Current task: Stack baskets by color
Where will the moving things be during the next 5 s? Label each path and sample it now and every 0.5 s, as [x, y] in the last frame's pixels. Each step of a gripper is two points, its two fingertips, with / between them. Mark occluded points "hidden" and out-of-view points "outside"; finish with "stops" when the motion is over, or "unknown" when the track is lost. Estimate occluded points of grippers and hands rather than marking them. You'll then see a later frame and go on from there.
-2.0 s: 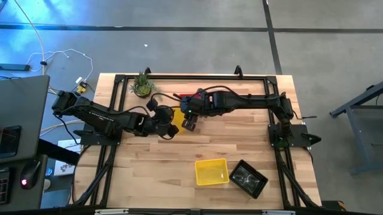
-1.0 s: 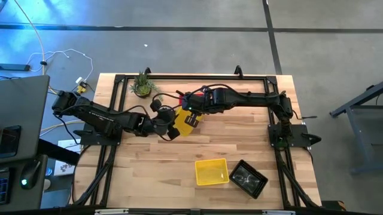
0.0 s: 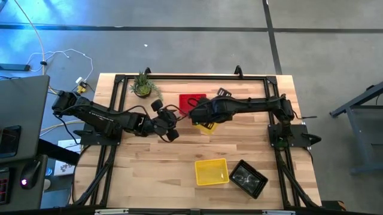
yellow basket: [207, 119] [215, 119] [217, 130] [219, 142] [211, 161] [212, 166] [214, 168] stops
robot's left gripper: [177, 111]/[180, 116] [175, 113]/[177, 119] [173, 114]/[176, 119] [173, 114]/[175, 119] [173, 114]/[175, 119] [173, 114]/[175, 119] [172, 114]/[174, 119] [171, 114]/[174, 119] [171, 114]/[173, 119] [171, 118]/[173, 124] [171, 119]/[173, 125]
robot's right gripper: [214, 105]/[214, 105] [223, 104]/[223, 104] [240, 113]/[240, 113] [232, 136]/[232, 136] [224, 156]/[224, 156] [226, 166]/[226, 166] [229, 165]/[229, 165] [229, 164]/[231, 164] [227, 159]/[230, 159] [214, 157]/[216, 155] [216, 156]/[217, 153]

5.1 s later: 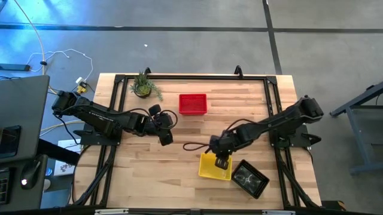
yellow basket: [215, 167] [217, 162] [221, 148] [226, 128] [228, 109] [227, 102] stops
yellow basket: [215, 167] [217, 163] [221, 149] [226, 129] [228, 109] [227, 103] stops
robot's right gripper: [217, 157]/[218, 154] [220, 156]/[221, 152] [224, 142]/[224, 141] [229, 120]/[229, 120] [230, 99]/[230, 99] [228, 96]/[228, 96] [227, 99]/[228, 98] [226, 95]/[227, 91] [227, 102]/[229, 98] [237, 123]/[239, 118] [247, 144]/[250, 139]

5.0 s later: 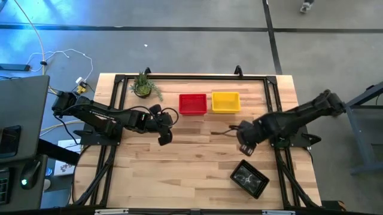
black basket: [250, 179] [250, 179] [250, 179] [248, 174] [243, 162] [234, 144] [228, 134] [226, 132] stops
robot's right gripper: [247, 144]/[250, 139] [249, 162]/[252, 158] [251, 171]/[255, 167] [250, 167]/[251, 165] [241, 152]/[241, 151] [232, 135]/[232, 134] [223, 124]/[223, 123] [222, 125]/[222, 125] [222, 124]/[222, 120] [220, 120]/[221, 115] [218, 117]/[219, 111]

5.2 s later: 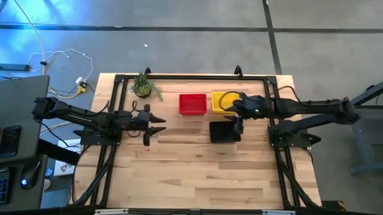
robot's left gripper: [166, 121]/[167, 127] [160, 121]/[160, 127] [155, 119]/[156, 125] stops
robot's right gripper: [223, 116]/[224, 111] [236, 117]/[237, 112] [245, 117]/[246, 112] [245, 117]/[246, 112] [238, 123]/[238, 118] stops

